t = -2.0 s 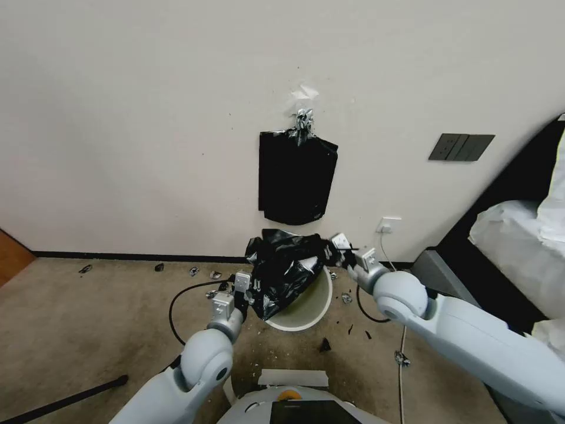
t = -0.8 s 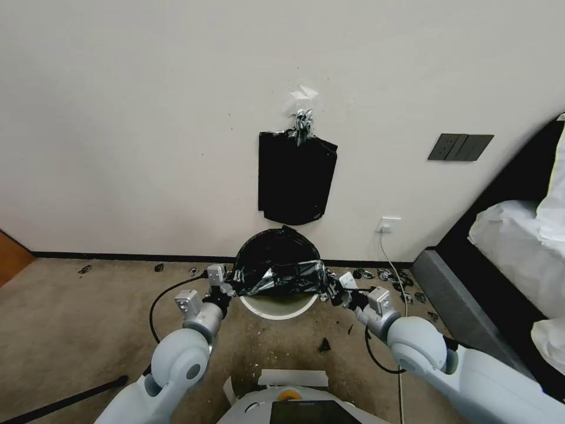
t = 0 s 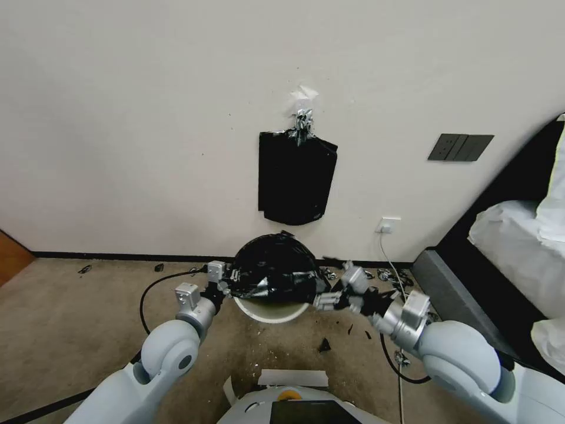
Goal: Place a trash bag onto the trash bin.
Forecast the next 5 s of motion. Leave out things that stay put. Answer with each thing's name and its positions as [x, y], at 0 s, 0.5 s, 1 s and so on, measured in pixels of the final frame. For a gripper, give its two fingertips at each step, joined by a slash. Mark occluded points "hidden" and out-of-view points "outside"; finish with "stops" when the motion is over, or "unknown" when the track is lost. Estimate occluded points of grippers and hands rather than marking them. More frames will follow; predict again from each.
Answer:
robot's left gripper: [243, 261]/[243, 261] [252, 263]/[252, 263] [250, 261]/[250, 261] [239, 264]/[239, 264] [235, 265]/[235, 265] [235, 265]/[235, 265] [235, 265]/[235, 265] [241, 274]/[241, 273] [243, 279]/[244, 279] [232, 267]/[232, 267] [234, 265]/[234, 265]
robot's right gripper: [320, 260]/[297, 287] [310, 281]/[297, 303] [305, 294]/[303, 298] [301, 292]/[301, 293] [298, 291]/[295, 298] [298, 294]/[295, 300] [293, 307]/[293, 307] [298, 314]/[298, 314] [302, 318]/[302, 318] [310, 310]/[301, 326] [308, 299]/[293, 318]

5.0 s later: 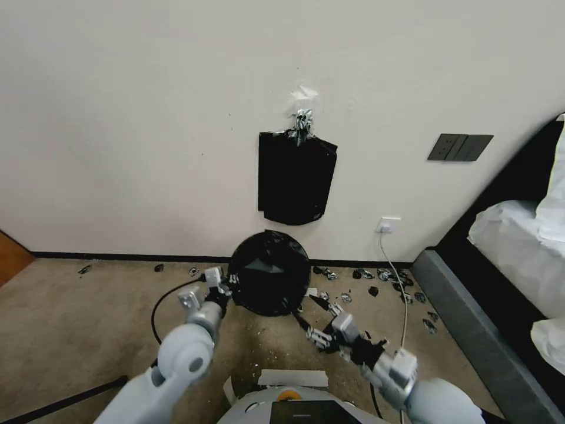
black trash bag: [269, 273] [282, 282] [295, 291] [299, 295] [300, 298] [302, 301] [305, 302] [303, 302] [300, 302] [297, 305] [295, 307]
white round trash bin: [269, 275] [282, 284] [295, 293] [299, 296] [300, 300] [302, 303] [305, 304] [303, 304] [300, 304] [296, 307] [294, 309]
robot's left gripper: [233, 264]/[233, 264] [258, 277]/[258, 277] [264, 280]/[265, 280] [265, 281]/[265, 281] [266, 282]/[266, 282] [267, 285]/[267, 285] [268, 286]/[268, 286] [267, 289]/[267, 289] [268, 297]/[268, 297] [265, 304]/[265, 304] [258, 300]/[269, 297]
robot's right gripper: [309, 301]/[294, 320] [297, 285]/[296, 286] [284, 291]/[284, 291] [288, 288]/[288, 289] [290, 288]/[290, 288] [293, 288]/[293, 288] [296, 290]/[296, 290] [297, 289]/[291, 292] [320, 290]/[300, 303] [326, 291]/[300, 306] [329, 290]/[303, 303]

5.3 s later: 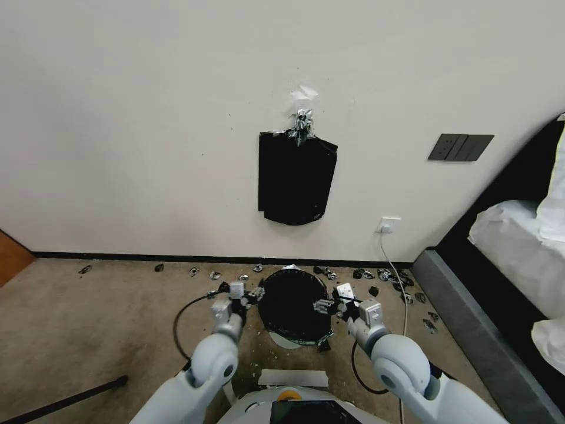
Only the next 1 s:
robot's left gripper: [240, 279]/[261, 279] [194, 291]/[228, 290] [194, 299]/[228, 298]
robot's right gripper: [338, 281]/[311, 289] [380, 283]/[348, 285] [376, 289]/[344, 291]

